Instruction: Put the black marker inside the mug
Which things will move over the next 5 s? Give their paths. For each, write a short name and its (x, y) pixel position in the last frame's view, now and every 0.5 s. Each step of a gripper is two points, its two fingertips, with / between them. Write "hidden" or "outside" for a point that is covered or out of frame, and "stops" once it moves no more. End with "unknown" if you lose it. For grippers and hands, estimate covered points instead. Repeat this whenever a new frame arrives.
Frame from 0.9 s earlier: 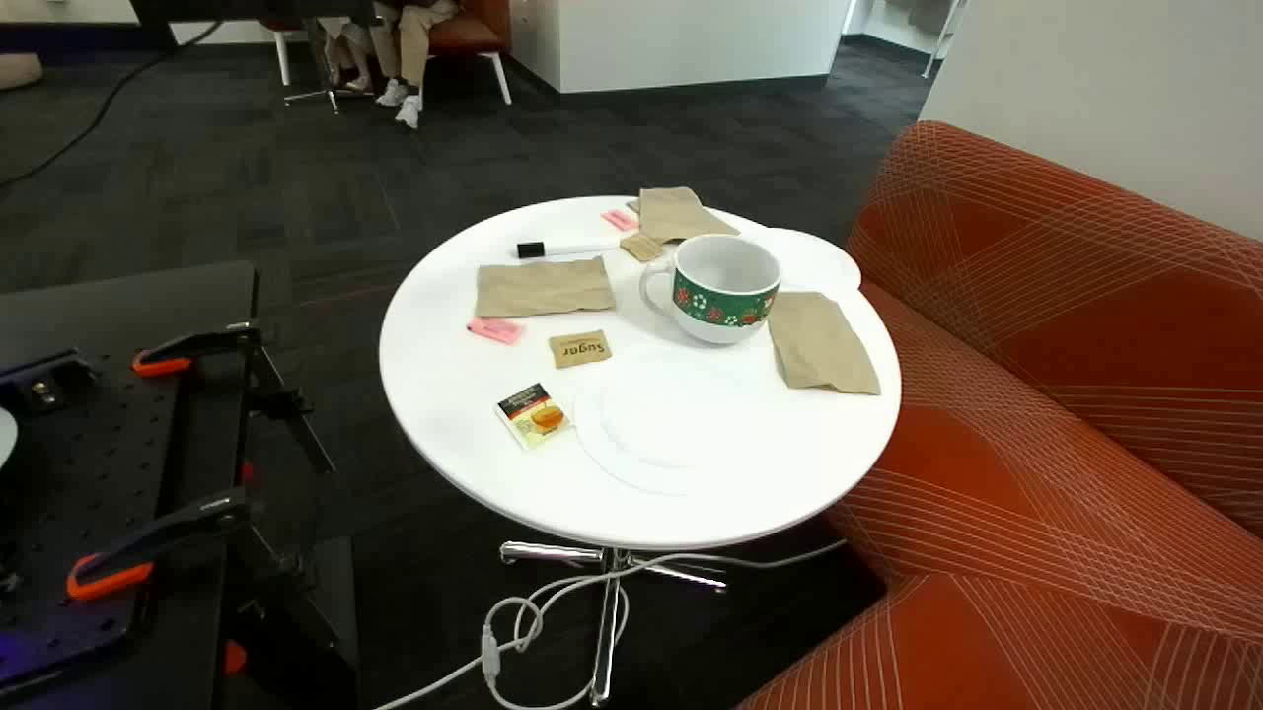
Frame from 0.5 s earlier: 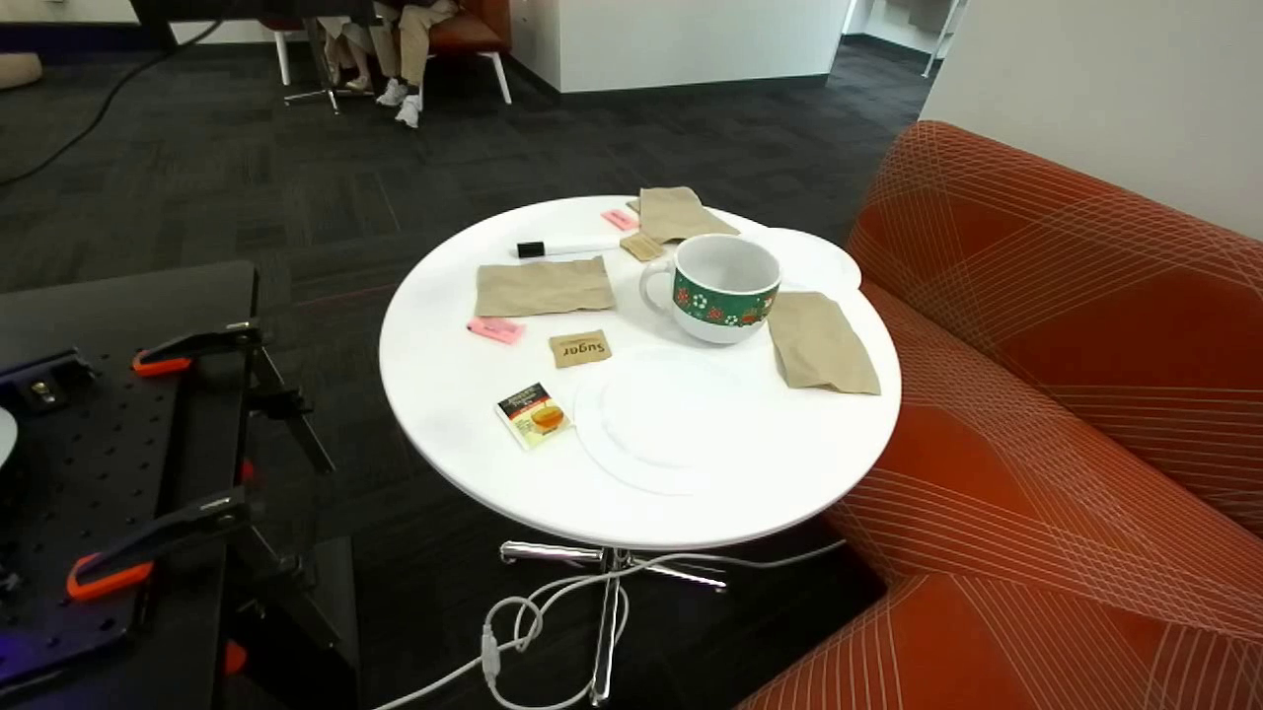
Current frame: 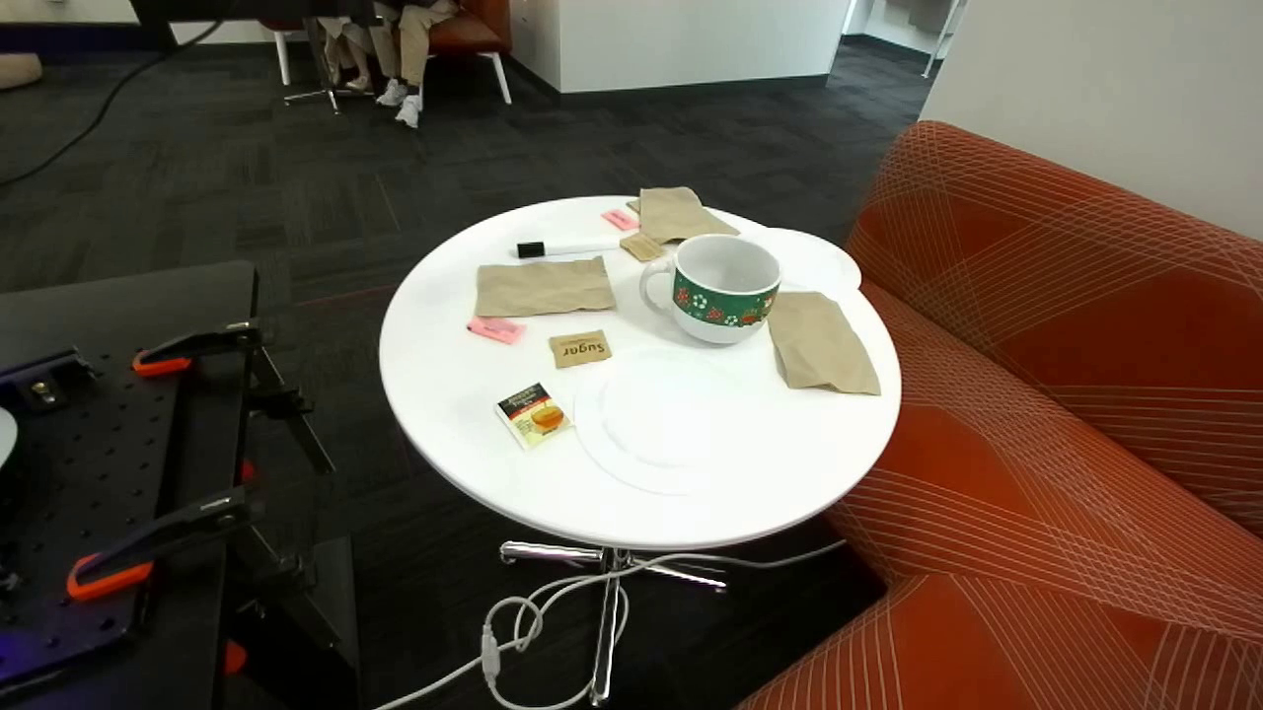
white marker with black cap: (568, 247) (568, 247) (568, 247) (568, 247) (568, 247) (568, 247) (568, 247) (568, 246) (568, 245) (588, 190) (651, 103)
gripper: (328, 10)/outside (459, 64)/(445, 35) (543, 130)/(530, 104) (549, 180)/(535, 153) (552, 218)/(536, 188) (573, 227)/(556, 194) (582, 236)/(566, 203) (580, 248)/(571, 227) (576, 246)/(573, 239) (595, 202)/(593, 195) (641, 97)/(641, 91)

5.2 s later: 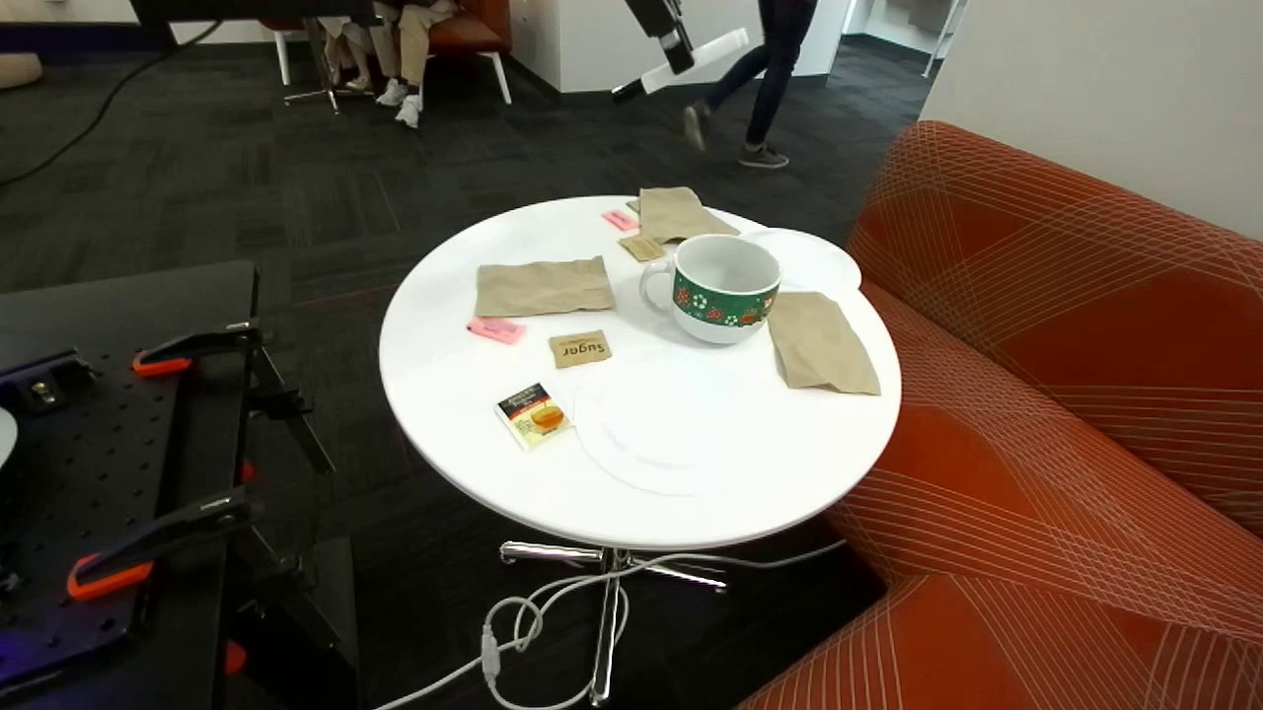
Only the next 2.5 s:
white marker with black cap: (681, 65) (746, 76) (757, 133) (759, 191) (759, 233) (722, 294)
gripper: (686, 64)/(687, 58) (750, 73)/(752, 68) (757, 141)/(760, 135) (758, 196)/(762, 189) (770, 219)/(777, 208) (766, 215)/(783, 189)

